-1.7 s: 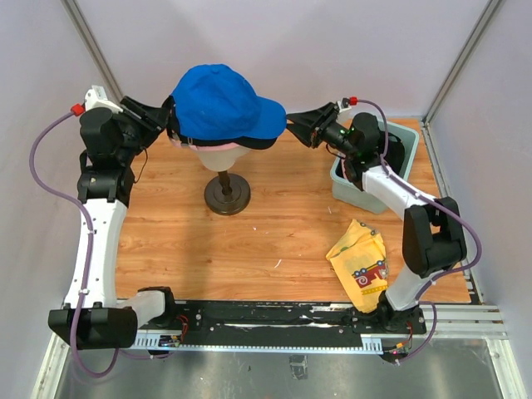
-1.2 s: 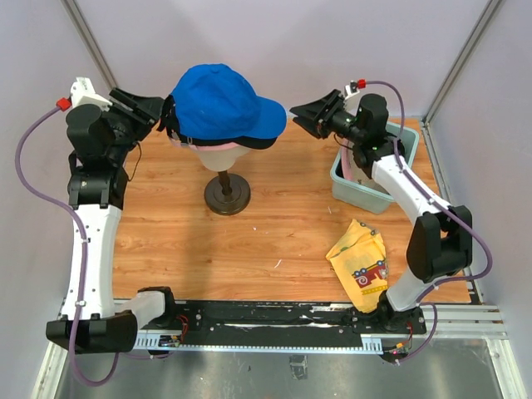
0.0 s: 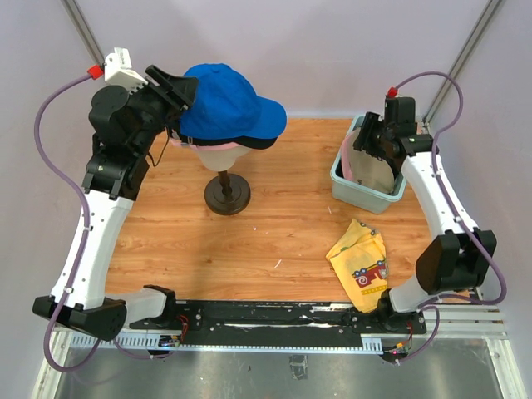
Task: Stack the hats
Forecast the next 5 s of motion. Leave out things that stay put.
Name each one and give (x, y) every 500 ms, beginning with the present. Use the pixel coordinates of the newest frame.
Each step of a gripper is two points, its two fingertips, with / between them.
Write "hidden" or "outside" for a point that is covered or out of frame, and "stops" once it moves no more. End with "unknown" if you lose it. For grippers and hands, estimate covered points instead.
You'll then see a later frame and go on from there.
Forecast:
tan cap: (372, 164) (373, 165) (374, 165) (381, 164) (386, 158) (389, 149) (398, 143) (415, 131) (432, 118) (406, 100) (370, 85)
pink cap: (352, 161) (353, 161) (353, 161) (359, 160) (364, 156) (366, 153) (370, 154) (362, 152) (354, 150) (346, 152) (328, 157)
robot's left gripper: (183, 85)/(196, 78) (189, 85)/(202, 78) (189, 84)/(202, 77) (189, 84)/(202, 77) (191, 80)/(205, 74) (214, 68)/(226, 63) (239, 70)/(250, 67) (266, 73)/(277, 72) (271, 74)/(283, 73) (286, 67)/(297, 66) (295, 56)/(305, 55)
robot's right gripper: (356, 144)/(371, 148) (350, 147)/(365, 150) (349, 151)/(365, 153) (365, 148)/(365, 148) (380, 139)/(380, 139) (392, 131)/(392, 131) (407, 126)/(408, 126) (429, 103)/(429, 103) (442, 100)/(442, 100) (434, 90)/(435, 90) (396, 80)/(396, 80)

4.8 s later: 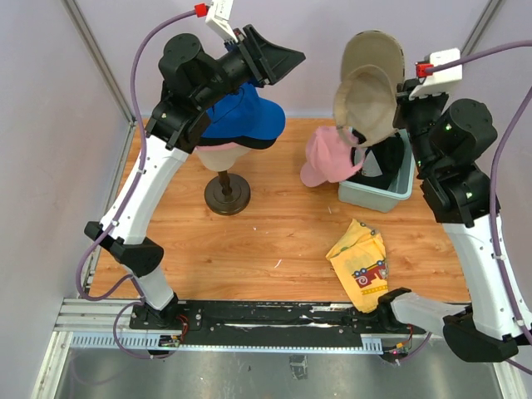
tan cap: (369, 88) (372, 79) (358, 65) (346, 59) (344, 58) (311, 64) (253, 75) (196, 86) (237, 78) (242, 70) (231, 64)
robot's left gripper: (294, 56)/(304, 55) (298, 69)/(309, 68) (296, 73)/(309, 74) (291, 74)/(304, 75) (274, 59)/(288, 64) (273, 61)/(289, 66) (275, 59)/(275, 59) (210, 27)/(210, 27) (237, 20)/(237, 20) (238, 1)/(238, 1) outside
robot's right gripper: (402, 83)/(403, 83) (405, 75)/(406, 75) (407, 61)/(408, 61) (388, 57)/(389, 57) (393, 55)/(393, 55) (390, 53)/(390, 53) (372, 50)/(373, 50) (352, 54)/(364, 54) (321, 73)/(319, 83) (314, 100)/(300, 115) (307, 118)/(289, 136)

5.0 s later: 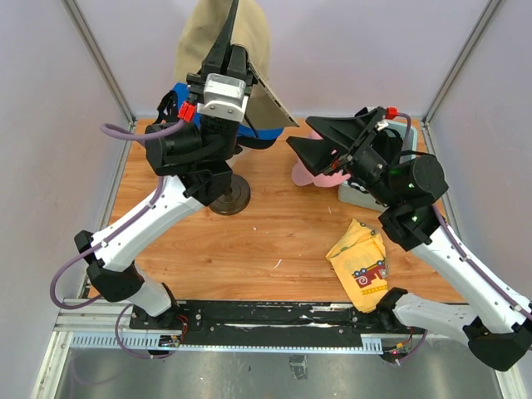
tan cap: (230, 63) (235, 62) (228, 51) (222, 46) (219, 49) (217, 52) (206, 69) (215, 78) (221, 81) (223, 84) (225, 85)
robot's left gripper: outside (254, 11)/(254, 11) (220, 19)/(220, 19) (137, 48)/(166, 50) (120, 74)/(148, 71) (137, 67)/(165, 61) (106, 52)/(139, 38) (124, 45)/(159, 32) (121, 51)/(153, 36) (117, 69)/(145, 52) (124, 84)/(148, 67)
robot's right gripper: (306, 118)/(288, 136) (287, 110)/(270, 129) (272, 94)/(272, 95) (259, 55)/(259, 55) (252, 66)/(252, 67) (264, 69)/(263, 69) (252, 84)/(251, 84) (258, 93)/(258, 94) (265, 97)/(265, 97) (271, 100)/(270, 100) (271, 102)/(271, 102)

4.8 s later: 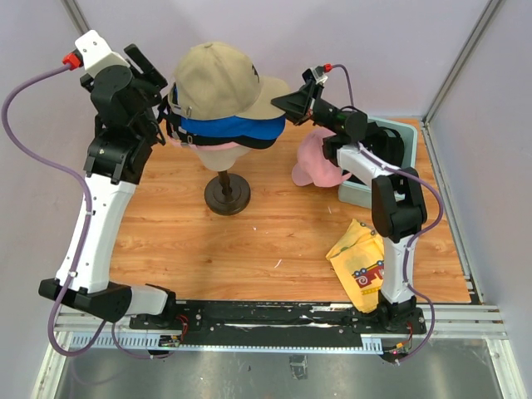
robot's left gripper: (119, 79)/(145, 62) (142, 92)/(163, 78) (151, 91)/(161, 85) (158, 93)/(158, 93) (145, 96)/(160, 86) (154, 87)/(167, 78) (162, 90)/(174, 82) (166, 90)/(177, 81) (167, 90)/(177, 81) (172, 90)/(177, 87) (172, 90)/(172, 90)

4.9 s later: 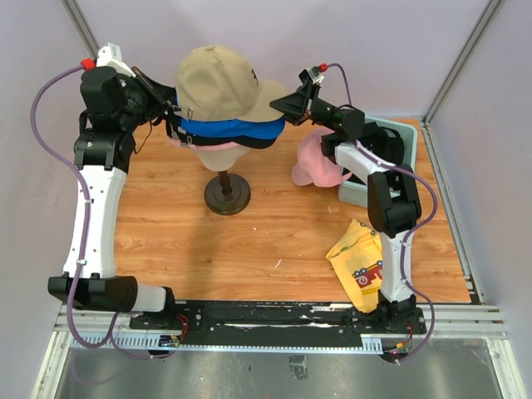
tan cap: (224, 87) (219, 90) (220, 94) (221, 99) (223, 102) (222, 102) (220, 99) (221, 100) (222, 103) stops
robot's left gripper: (174, 90)/(174, 90) (161, 96)/(161, 96) (159, 99)/(159, 99) (160, 101)/(160, 101) (164, 108)/(164, 108) (165, 109)/(165, 109) (163, 108)/(163, 107) (164, 106)/(165, 105) (168, 105)/(168, 105) (170, 106)/(171, 105) (164, 108)/(171, 103)
robot's right gripper: (271, 104)/(270, 105) (271, 104)/(269, 106) (270, 106)/(270, 106) (272, 112)/(271, 113) (272, 118)/(272, 119) (272, 119)/(271, 119) (271, 114)/(268, 118) (270, 113)/(269, 114) (272, 124)/(272, 125) (272, 127)/(272, 128) (273, 128)/(271, 133)

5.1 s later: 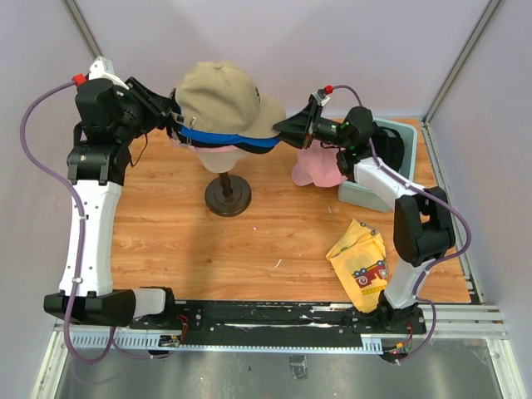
pink cap: (323, 158) (323, 158) (323, 158) (323, 158) (323, 158) (323, 158) (323, 158) (323, 157) (322, 156) (327, 134) (332, 111)
robot's left gripper: (162, 106)/(170, 100) (157, 102)/(166, 95) (145, 101)/(155, 93) (136, 92)/(145, 84) (139, 94)/(147, 86) (140, 97)/(149, 90) (141, 97)/(149, 90) (141, 95)/(149, 88) (140, 96)/(148, 90) (135, 90)/(145, 83) (147, 78)/(156, 73)
robot's right gripper: (273, 127)/(272, 133) (279, 126)/(278, 133) (292, 131)/(292, 137) (331, 148)/(339, 156) (339, 161)/(349, 169) (338, 158)/(348, 167) (335, 158)/(345, 166) (333, 154)/(342, 162) (334, 154)/(334, 154) (340, 124)/(341, 124) (353, 90)/(353, 90)

